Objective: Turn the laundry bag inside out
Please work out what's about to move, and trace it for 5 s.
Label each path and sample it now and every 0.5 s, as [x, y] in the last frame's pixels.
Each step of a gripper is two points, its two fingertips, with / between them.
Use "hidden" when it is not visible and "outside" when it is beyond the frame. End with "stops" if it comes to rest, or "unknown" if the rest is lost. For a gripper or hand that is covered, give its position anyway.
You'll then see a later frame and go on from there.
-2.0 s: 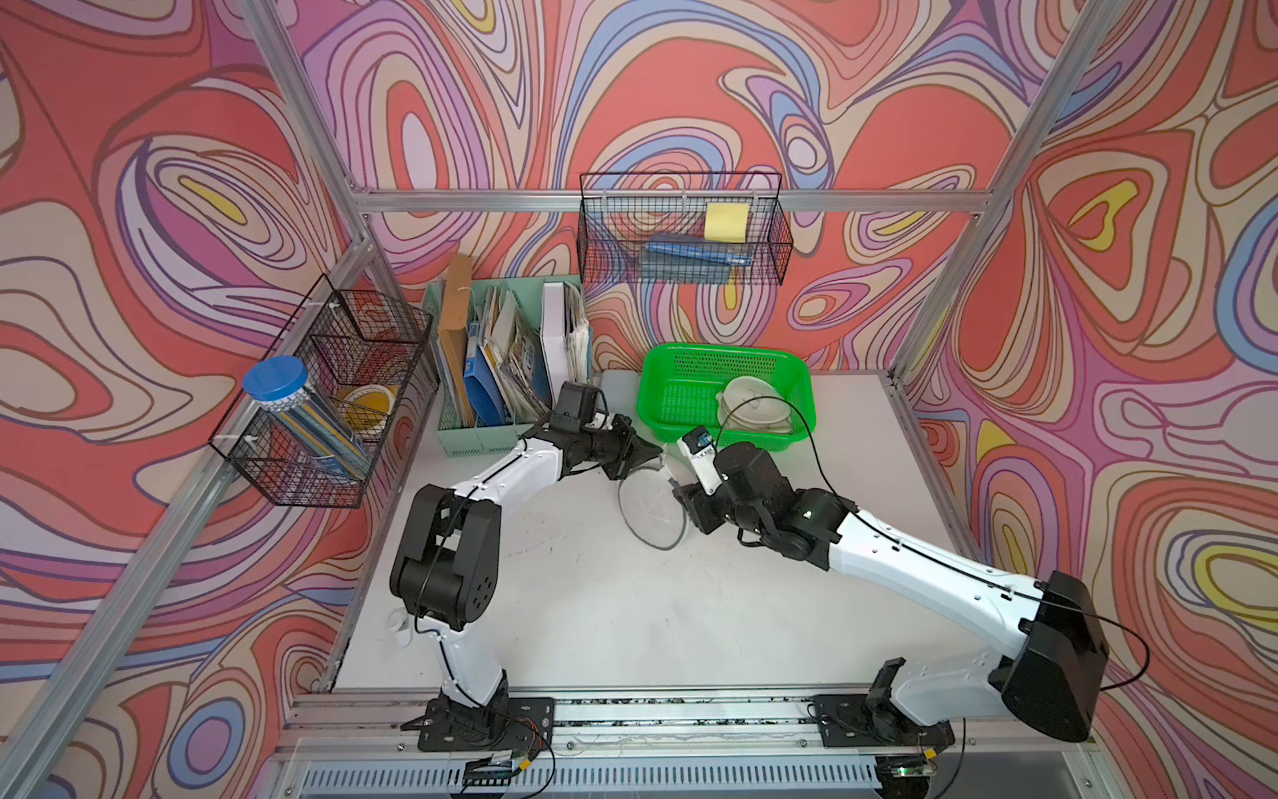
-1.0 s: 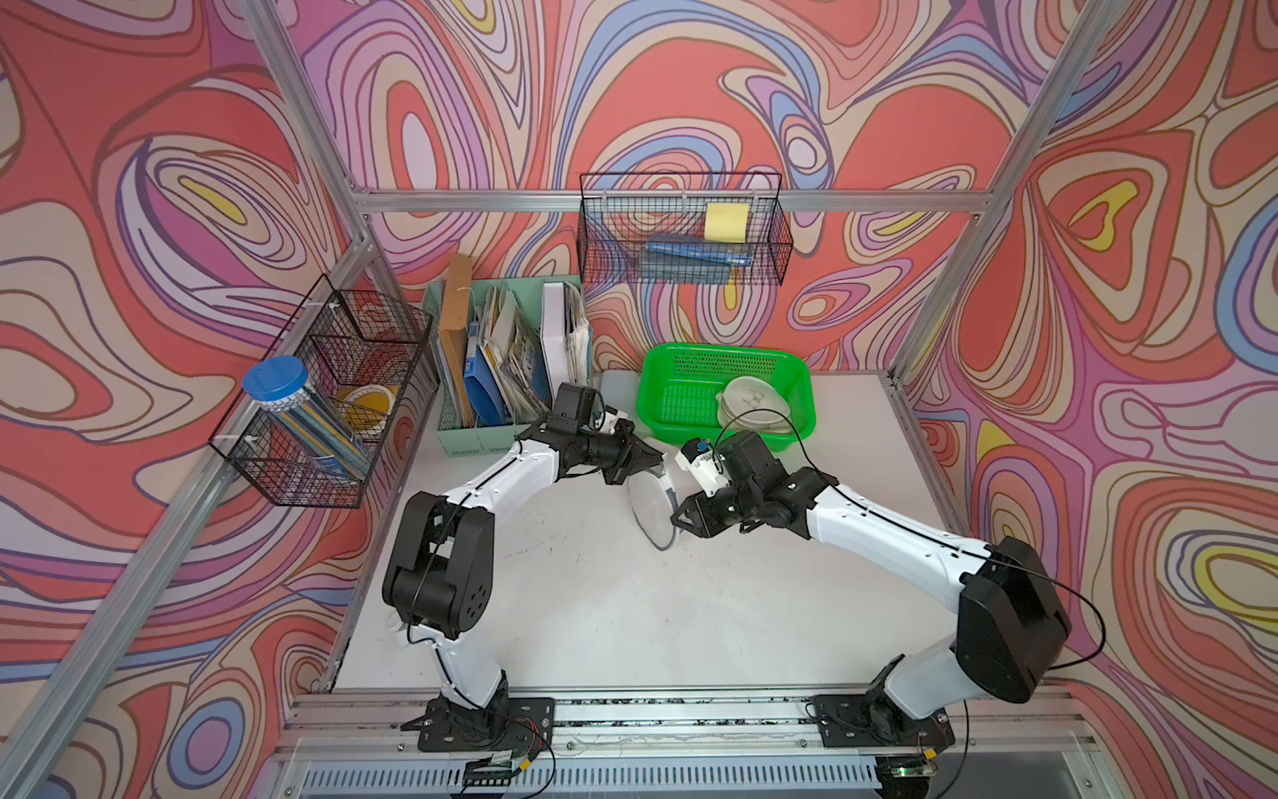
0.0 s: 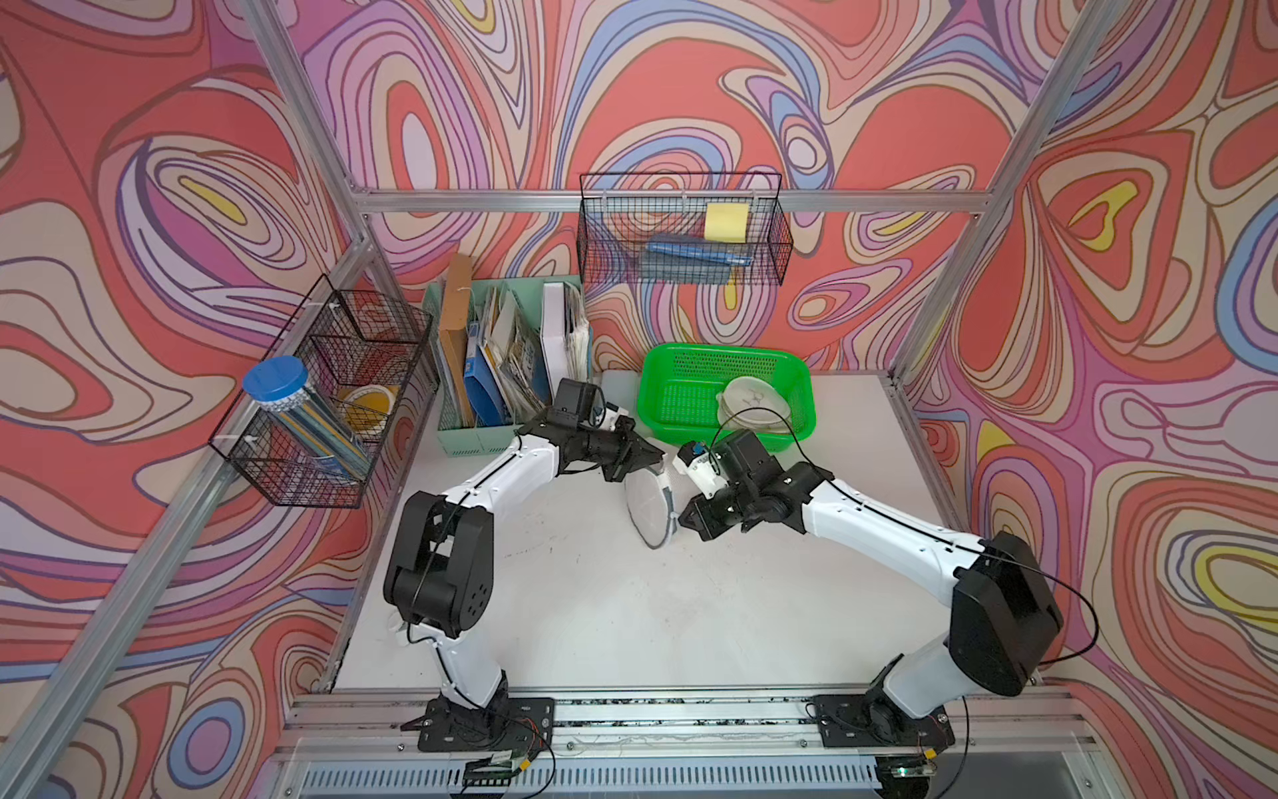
white mesh laundry bag with grey rim: [653, 505] [653, 505] [653, 505] [653, 505] [653, 506] [653, 507] [635, 517] [631, 516] [627, 519] [622, 524] [620, 527]
robot's left gripper: [664, 457]/[664, 457] [663, 459]/[664, 458] [663, 459]/[664, 458] [663, 459]/[664, 458] [663, 459]/[664, 458] [659, 461]/[659, 460] [637, 458]/[637, 458] [623, 466]/[634, 449] [621, 514]/[636, 499] [636, 503]/[651, 493] [636, 516]/[653, 513]
robot's right gripper: [682, 521]/[685, 519] [673, 517]/[681, 512] [673, 519]/[679, 515] [673, 520]/[678, 517] [674, 521]/[677, 519] [680, 520]/[681, 519] [678, 530]/[680, 529] [667, 529]/[669, 528] [649, 522]/[650, 520] [645, 536]/[646, 534] [643, 538]/[644, 536]

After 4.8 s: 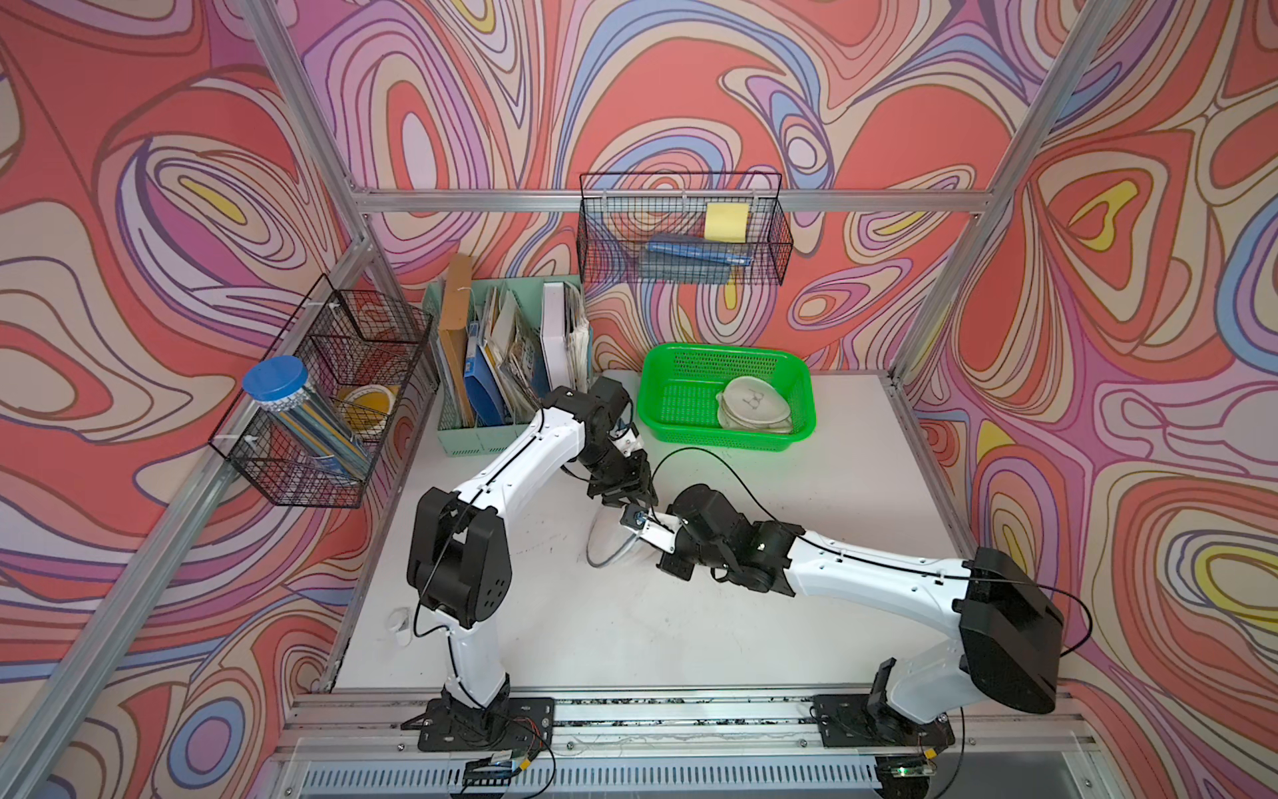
white mesh laundry bag with grey rim: [621, 525] [617, 529] [614, 535] [611, 545] [608, 555] [606, 559] [611, 555] [612, 540] [615, 544] [612, 556] [610, 560]
robot's left gripper: [639, 509]/[656, 504] [643, 518]/[643, 518] [640, 518]/[641, 518] [617, 481]/[617, 481] [632, 508]/[643, 506] [631, 550]/[650, 552] [639, 549]/[639, 549] [626, 499]/[627, 499] [616, 502]/[628, 496] [628, 545]/[645, 542] [645, 554]/[649, 555]
robot's right gripper: [643, 537]/[644, 536] [643, 539]/[644, 537] [642, 545]/[642, 543] [632, 582]/[633, 580] [635, 578]/[636, 576] stops

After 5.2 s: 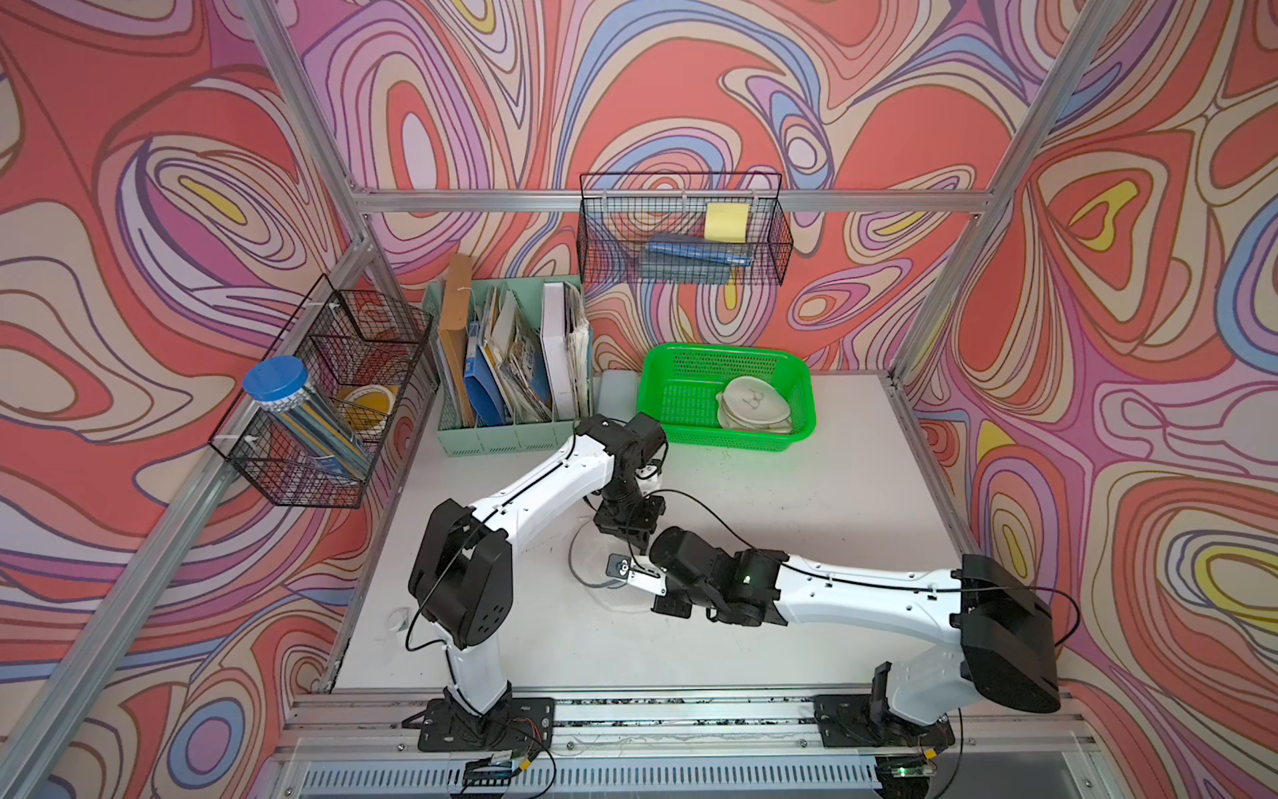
robot's left gripper: [645, 546]/[645, 546] [613, 500]/[613, 500] [607, 504]/[623, 497] [628, 554]/[647, 554] [635, 558]/[635, 558] [618, 502]/[618, 502] [592, 510]/[593, 509] [608, 533]/[627, 525] [623, 557]/[644, 559] [626, 535]/[626, 535] [613, 518]/[624, 513]

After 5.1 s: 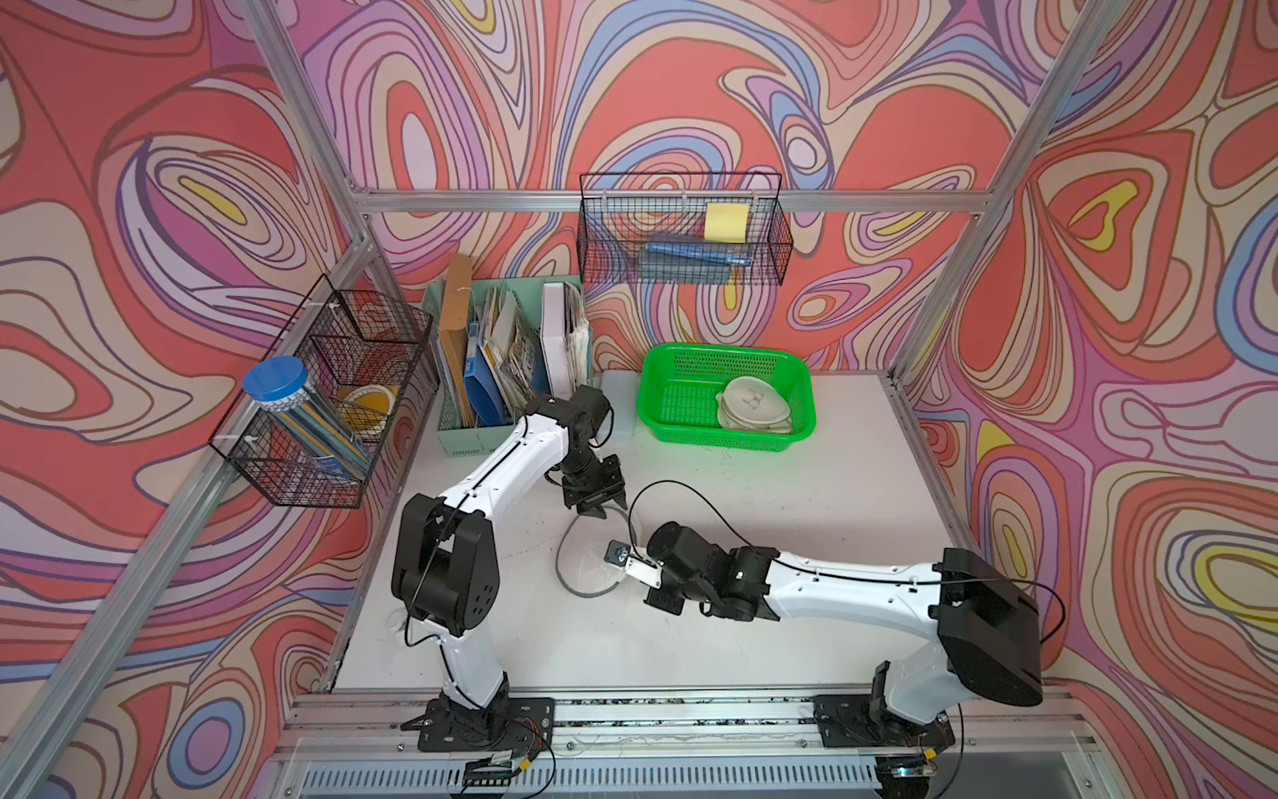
cream mesh laundry bag: [753, 405] [753, 405] [753, 405] [753, 405] [753, 405] [762, 395] [775, 394] [783, 425] [721, 513] [724, 509] [733, 501]
robot's left gripper: [606, 516]/[626, 507] [558, 498]/[604, 480] [507, 494]/[557, 476] [543, 482]/[588, 465] [552, 478]/[597, 463] [551, 473]/[597, 458] [552, 471]/[598, 457] [556, 463]/[601, 449] [578, 469]/[622, 461] [643, 498]/[679, 500] [693, 504]/[721, 508]
robot's right gripper: [638, 571]/[639, 569] [645, 553]/[655, 538] [691, 478]/[735, 458] [725, 390]/[756, 390] [720, 408]/[734, 408] [734, 405]/[737, 405] [770, 362]/[773, 361] [753, 422]/[756, 421] [708, 494]/[723, 491] [732, 479]/[764, 478] [773, 506]/[794, 517]

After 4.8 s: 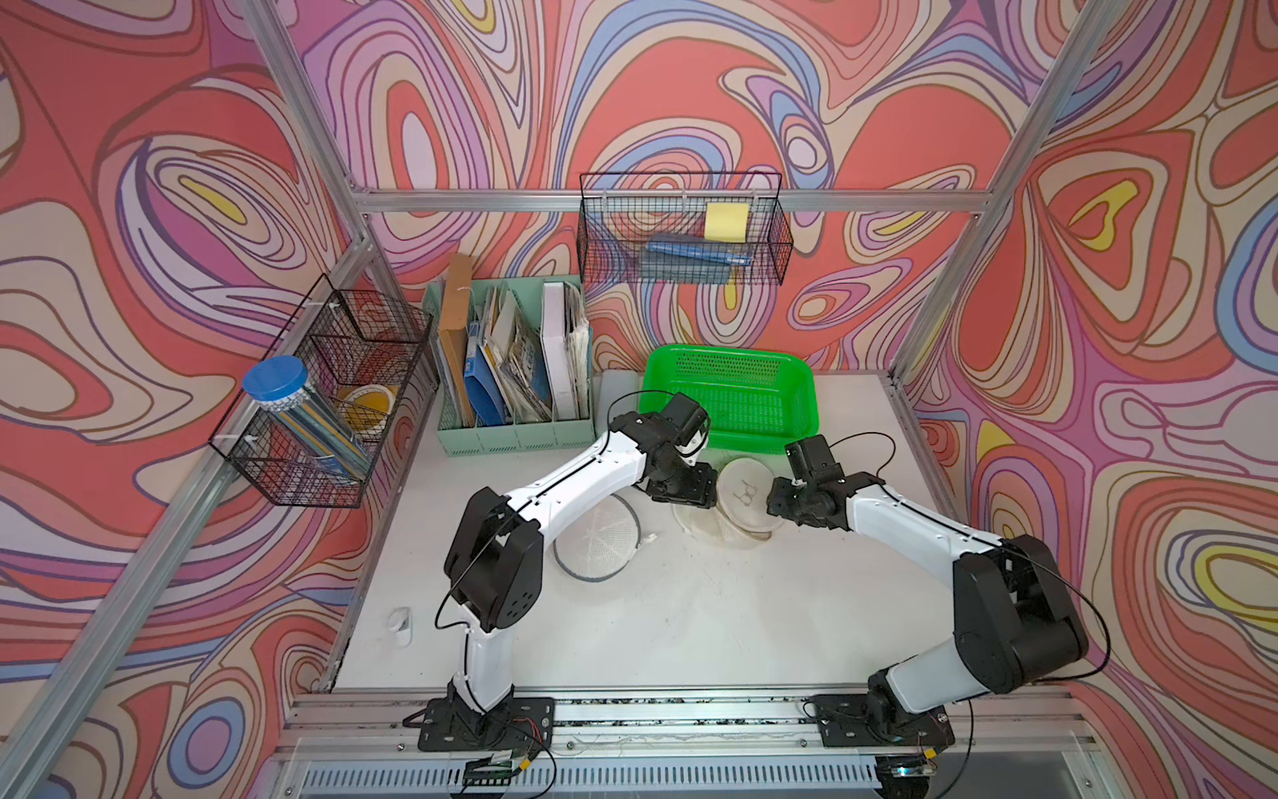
cream mesh laundry bag: [731, 501] [737, 499] [755, 493] [759, 512] [752, 519] [735, 513] [734, 513] [714, 509] [673, 502] stops
robot's left gripper: [686, 500]/[715, 503] [703, 523]/[727, 527] [701, 519]/[724, 523] [665, 471]/[691, 470] [619, 471]/[649, 466] [669, 475]/[697, 471] [747, 492]/[774, 493] [725, 498]/[752, 499] [683, 487]/[715, 479] [708, 495]/[732, 484] [727, 488]/[728, 487]
robot's right gripper: [770, 501]/[795, 508] [771, 514]/[781, 524] [795, 487]/[797, 488] [789, 447]/[792, 447] [683, 491]/[700, 487] [750, 471]/[783, 476] [805, 503]/[831, 517] [778, 507]/[779, 507] [720, 484]/[721, 484] [709, 496]/[711, 496] [708, 492]/[730, 491]

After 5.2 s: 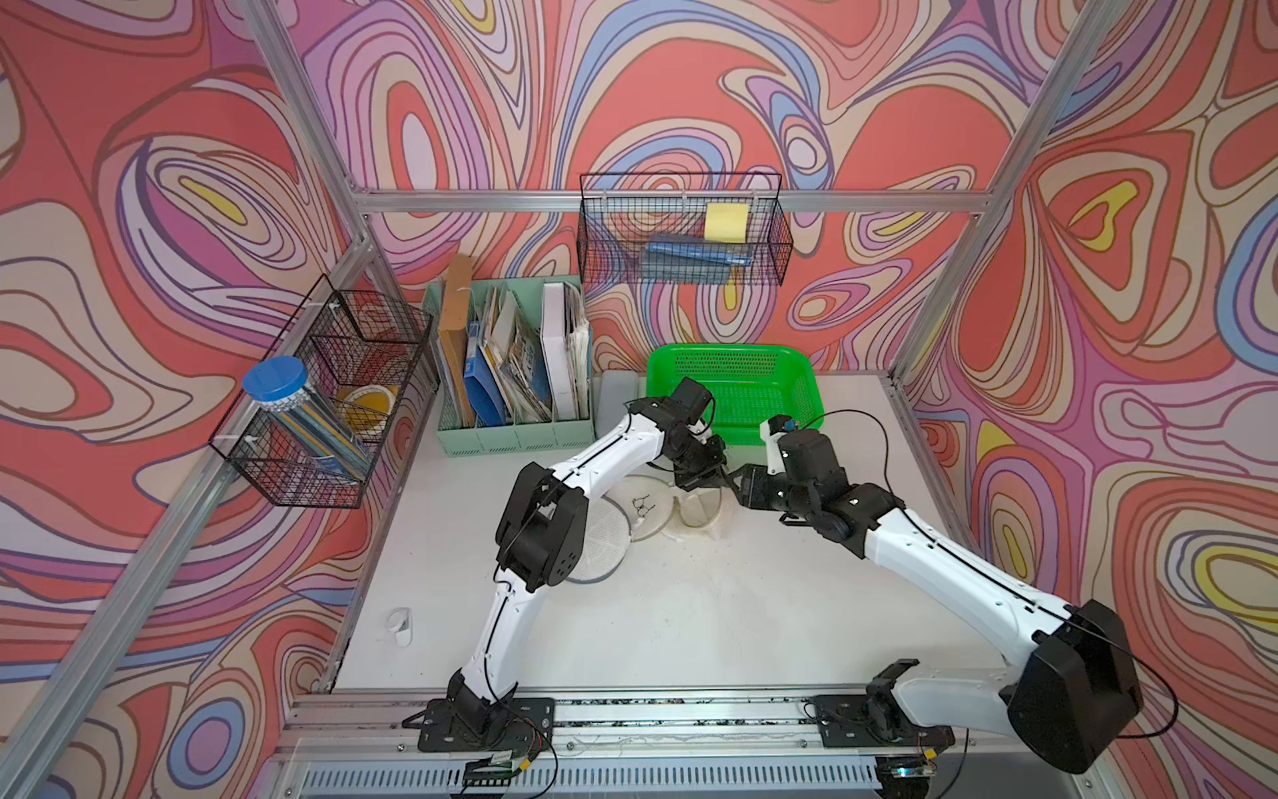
cream mesh laundry bag: [665, 503] [675, 503] [686, 502] [699, 499] [707, 499] [695, 509] [695, 515] stops
robot's left gripper: [729, 485]/[730, 485] [734, 468]/[734, 468] [730, 464]/[731, 464] [720, 464]/[720, 464] [730, 457]/[731, 456] [726, 477]/[727, 477] [730, 477]/[730, 476] [727, 483]/[728, 483] [727, 514]/[728, 514] [727, 501]/[735, 496] [710, 504]/[741, 488]
robot's right gripper: [730, 479]/[751, 481] [745, 500]/[756, 510] [735, 484]/[743, 497] [726, 490]/[726, 491] [735, 458]/[735, 458] [715, 503]/[716, 504] [706, 499]/[714, 508] [701, 523]/[702, 524] [698, 521]/[699, 522] [704, 511]/[714, 521] [730, 504]/[750, 521]

